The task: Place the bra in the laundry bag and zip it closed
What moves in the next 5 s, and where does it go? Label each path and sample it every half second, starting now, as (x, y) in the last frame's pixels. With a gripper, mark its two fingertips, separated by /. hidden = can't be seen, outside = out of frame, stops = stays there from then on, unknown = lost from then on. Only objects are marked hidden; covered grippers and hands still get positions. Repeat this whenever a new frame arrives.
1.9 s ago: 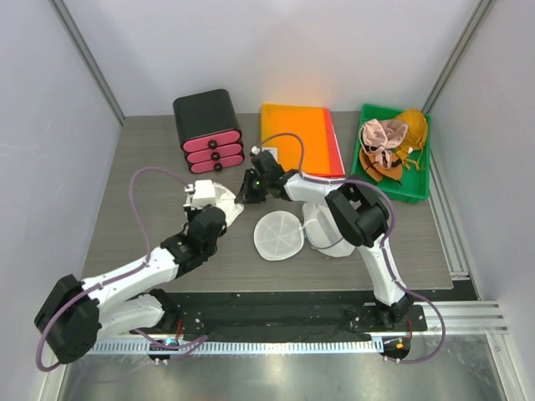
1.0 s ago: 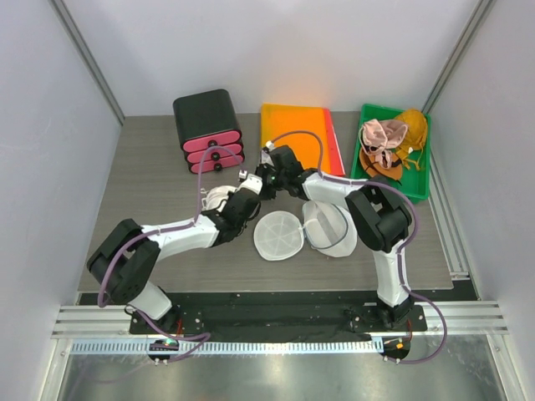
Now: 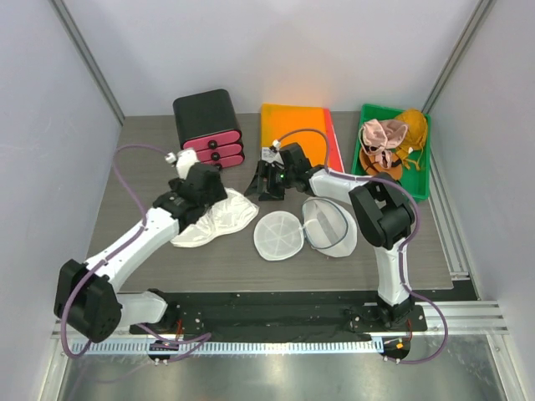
white bra: (214, 219) (213, 216) (213, 216) (205, 215) (212, 213) (219, 210) (219, 210) (223, 209) (225, 208) (231, 204) (236, 203)
robot's left gripper: (195, 198)/(219, 189) (160, 247)/(174, 223) (169, 244)/(175, 224) (164, 223)/(164, 223) (183, 211)/(183, 211) (199, 203)/(200, 202) (209, 202)/(209, 202) (202, 214)/(202, 214) (197, 217)/(198, 217) (210, 199)/(210, 199) (229, 198)/(230, 198)
robot's right gripper: (245, 195)/(259, 199) (242, 199)/(258, 202) (241, 199)/(256, 202) (242, 204)/(258, 206) (233, 212)/(249, 214) (239, 212)/(255, 213) (242, 209)/(244, 209) (249, 203)/(249, 203) (254, 203)/(254, 203) (256, 206)/(256, 206) (257, 199)/(257, 199)

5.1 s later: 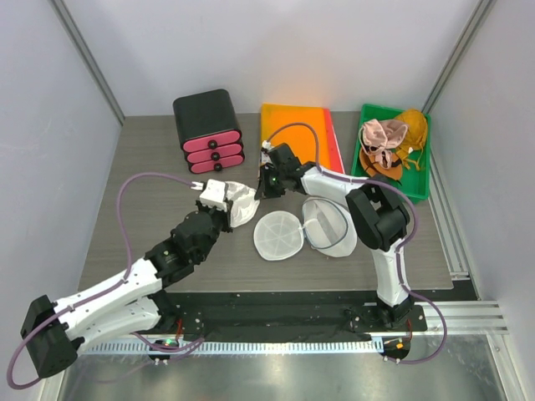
white bra: (237, 204) (237, 206) (240, 211) (239, 212) (240, 216) stops
robot's left gripper: (230, 200)/(231, 200) (230, 202)/(231, 202) (238, 191)/(238, 191) (235, 201)/(249, 201) (235, 196)/(260, 196) (209, 198)/(233, 191) (209, 210)/(230, 201) (218, 203)/(225, 200) (219, 207)/(223, 205) stops
robot's right gripper: (257, 198)/(257, 198) (255, 197)/(255, 197) (250, 207)/(250, 207) (255, 206)/(255, 206) (260, 199)/(269, 202) (256, 197)/(273, 199) (252, 221)/(267, 220) (258, 229)/(273, 229) (255, 225)/(267, 226) (258, 229)/(271, 229) (259, 228)/(261, 227)

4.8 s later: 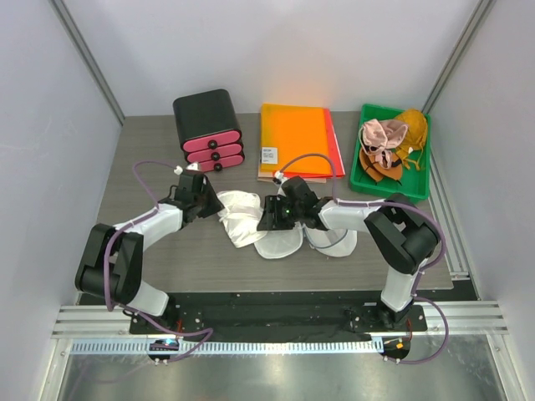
white bra: (242, 218) (236, 216) (230, 215) (233, 217) (236, 219) (240, 219) (242, 217) (242, 218) (242, 219) (242, 220) (238, 216)
white mesh laundry bag: (307, 231) (307, 231) (307, 231) (307, 231) (308, 231) (312, 230) (319, 226) stops
robot's left gripper: (218, 208)/(222, 206) (215, 210)/(225, 205) (204, 201)/(221, 194) (218, 202)/(228, 199) (227, 199)/(228, 199) (234, 203)/(235, 203) (221, 195)/(238, 194) (224, 197)/(242, 197) (219, 191)/(237, 189) (230, 206)/(248, 206) (237, 206)/(238, 206)
robot's right gripper: (258, 229)/(268, 228) (253, 221)/(253, 221) (248, 216)/(248, 216) (250, 218)/(250, 218) (251, 221)/(251, 221) (248, 206)/(248, 206) (250, 197)/(251, 197) (248, 198)/(248, 198) (250, 201)/(250, 201) (249, 202)/(249, 202) (242, 190)/(243, 190)

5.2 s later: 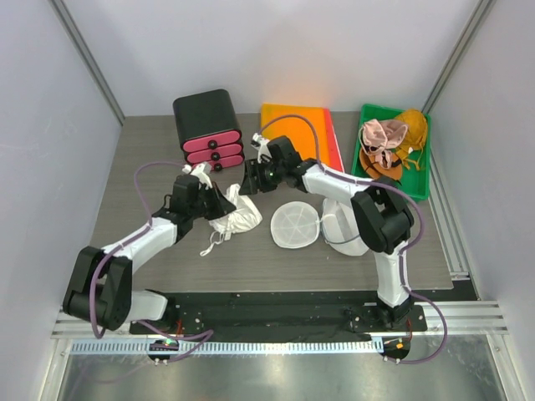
white bra: (236, 214) (214, 219) (201, 236) (205, 233) (209, 230) (211, 231) (209, 243) stops
robot's left gripper: (234, 207)/(234, 207) (219, 209)/(219, 208) (200, 227)/(201, 227) (203, 223)/(203, 223) (228, 194)/(228, 193) (213, 224)/(213, 224) (195, 243)/(211, 221) (176, 252)/(192, 226) (182, 257)/(198, 233) (188, 249)/(203, 228) (196, 245)/(210, 228)
robot's right gripper: (240, 193)/(252, 190) (247, 204)/(267, 201) (226, 228)/(242, 224) (226, 229)/(244, 225) (248, 209)/(266, 208) (229, 218)/(239, 216) (215, 238)/(224, 235) (214, 239)/(222, 236) (214, 240)/(222, 236) stops

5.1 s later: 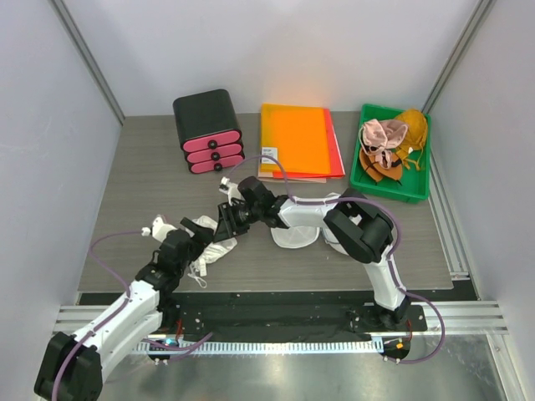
white bra: (209, 243) (217, 235) (238, 229) (264, 233) (280, 238) (294, 233) (314, 226) (330, 219) (344, 214) (341, 220) (337, 227)
robot's left gripper: (197, 244)/(210, 229) (206, 232)/(209, 229) (233, 221)/(235, 220) (271, 230)/(272, 231) (284, 232)/(285, 234) (289, 227)/(290, 231) (253, 199)/(269, 200) (247, 235)/(264, 232) (264, 231)/(277, 228) (274, 223)/(275, 223) (274, 209)/(275, 209)
robot's right gripper: (213, 242)/(220, 239) (236, 225)/(250, 223) (250, 233)/(265, 225) (273, 233)/(286, 223) (286, 243)/(294, 235) (289, 241)/(289, 241) (311, 237)/(312, 237) (342, 215)/(344, 215) (347, 219)/(349, 219) (346, 223)/(348, 223) (344, 230)/(346, 230)

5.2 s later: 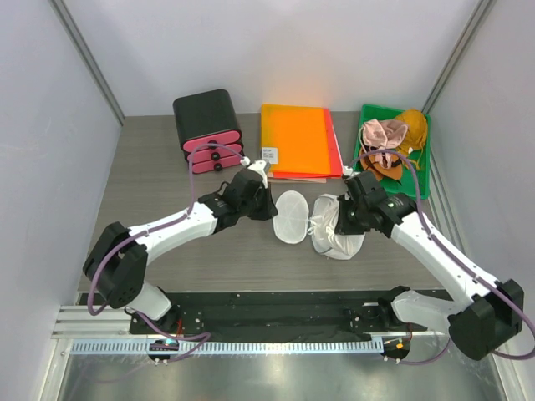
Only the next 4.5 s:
white bra: (335, 229) (329, 229) (322, 229) (314, 225) (307, 220) (302, 215) (299, 210) (295, 206) (284, 206) (274, 205)
white mesh laundry bag: (320, 224) (319, 224) (317, 224) (304, 223) (287, 222) (277, 221) stops
robot's left gripper: (276, 212)/(277, 212) (293, 213)/(293, 213) (295, 203)/(296, 203) (287, 206)/(288, 206) (250, 210)/(269, 212) (266, 213)/(285, 219) (264, 213)/(287, 211) (262, 211)/(281, 208) (286, 212)/(296, 212) (276, 207)/(277, 207)
robot's right gripper: (338, 231)/(340, 231) (330, 227)/(332, 227) (324, 230)/(326, 230) (313, 224)/(314, 224) (309, 223)/(310, 223) (303, 219)/(305, 219) (299, 210)/(300, 211) (295, 210)/(296, 211) (293, 214)/(294, 214) (303, 204)/(317, 208)

